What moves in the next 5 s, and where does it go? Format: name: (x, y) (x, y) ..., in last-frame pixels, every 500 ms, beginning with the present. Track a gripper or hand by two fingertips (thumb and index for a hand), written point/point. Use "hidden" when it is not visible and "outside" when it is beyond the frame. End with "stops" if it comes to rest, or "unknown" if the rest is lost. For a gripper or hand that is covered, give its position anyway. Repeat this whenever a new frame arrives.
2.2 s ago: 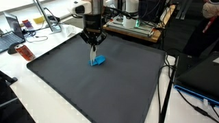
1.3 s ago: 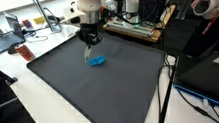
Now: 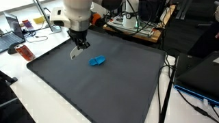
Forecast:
white dough scraper: (77, 52) (81, 46) (87, 41) (89, 43) (88, 44) (88, 44) (88, 42) (86, 36) (86, 33) (88, 33) (90, 34)
operator's hand: (218, 9)/(216, 14) (218, 10)/(218, 14) (218, 10)/(218, 14) (218, 10)/(217, 15) outside outside outside (215, 8)/(212, 14) (210, 6)/(208, 12) stops
gripper: (78, 48)/(79, 48) (82, 43)/(82, 44) (87, 39)/(87, 40) (88, 43)/(88, 43) (89, 44)/(89, 45) (89, 45)/(89, 45) (90, 43)/(90, 43) (88, 36)/(88, 36) (85, 30)/(85, 31) (87, 31)/(88, 31) (89, 29)/(89, 30)

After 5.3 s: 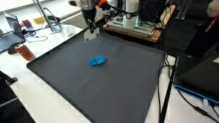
white dough scraper: (92, 35) (94, 40) (92, 42) (95, 40) (103, 42) (102, 50) (99, 54) (96, 55) (96, 56) stops
gripper: (91, 32)/(92, 32) (94, 38)/(94, 39) (92, 40)/(93, 40) (95, 38)/(95, 38) (103, 40)/(103, 40) (102, 47)/(103, 47) (99, 52)/(100, 52) (96, 53)/(96, 53) (96, 53)/(96, 54) (96, 54)/(96, 55) (95, 55)/(96, 55)

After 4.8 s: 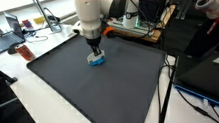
white dough scraper: (96, 57) (96, 57) (95, 58) (95, 58) (96, 57) (98, 56) (100, 54) (103, 50) (107, 43) (107, 38) (99, 39)
gripper: (96, 55)/(96, 55) (95, 55)/(95, 56) (95, 56)/(95, 56) (95, 56)/(95, 56) (95, 55)/(95, 55) (96, 54)/(96, 54) (99, 51)/(99, 52) (102, 48)/(103, 48) (108, 40)/(108, 40) (108, 33)/(108, 33) (99, 35)/(100, 35)

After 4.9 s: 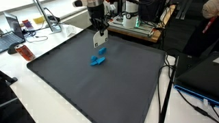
white dough scraper: (101, 38) (95, 40) (90, 41) (89, 43) (88, 44) (89, 45) (89, 47) (90, 47) (89, 44) (89, 41) (88, 40)
operator's hand: (206, 5)/(203, 12) (205, 6)/(203, 13) (206, 6)/(203, 13) (208, 6)/(205, 13) (211, 6)/(208, 13) (213, 5)/(211, 12) (216, 4)/(214, 10) (218, 4)/(216, 9) (214, 8)/(211, 14) (210, 7)/(207, 14) (209, 6)/(206, 13)
gripper: (101, 35)/(102, 35) (96, 36)/(96, 36) (91, 39)/(91, 39) (90, 41)/(90, 41) (90, 43)/(90, 43) (90, 43)/(90, 43) (91, 45)/(91, 46) (91, 47)/(91, 48) (90, 45)/(90, 45) (89, 42)/(89, 42) (88, 39)/(88, 40)

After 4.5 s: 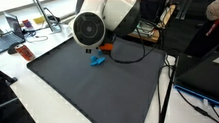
white dough scraper: (89, 41) (88, 40) (89, 37) (92, 33) (95, 32) (98, 33) (101, 35) (98, 39) (94, 40) (96, 41) (98, 43)
operator's hand: (210, 7)/(207, 14) (209, 6)/(206, 13) (209, 5)/(206, 12) stops
gripper: (89, 42)/(89, 42) (88, 40)/(88, 40) (90, 35)/(90, 36) (93, 32)/(93, 32) (96, 27)/(96, 28) (101, 25)/(101, 25) (102, 30)/(102, 31) (99, 36)/(99, 36) (95, 38)/(95, 38) (98, 39)/(98, 39) (100, 39)/(101, 39)

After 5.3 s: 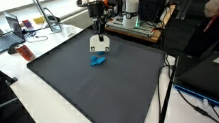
white dough scraper: (100, 44) (98, 50) (95, 57) (91, 59) (85, 58) (82, 53) (82, 46) (87, 40) (93, 38) (98, 36) (99, 37)
gripper: (101, 41)/(101, 41) (100, 47)/(100, 48) (96, 55)/(96, 55) (92, 57)/(92, 57) (86, 55)/(86, 56) (82, 50)/(82, 50) (82, 43)/(82, 43) (88, 37)/(88, 37) (91, 33)/(92, 34) (99, 33)/(99, 33) (99, 34)/(99, 34)

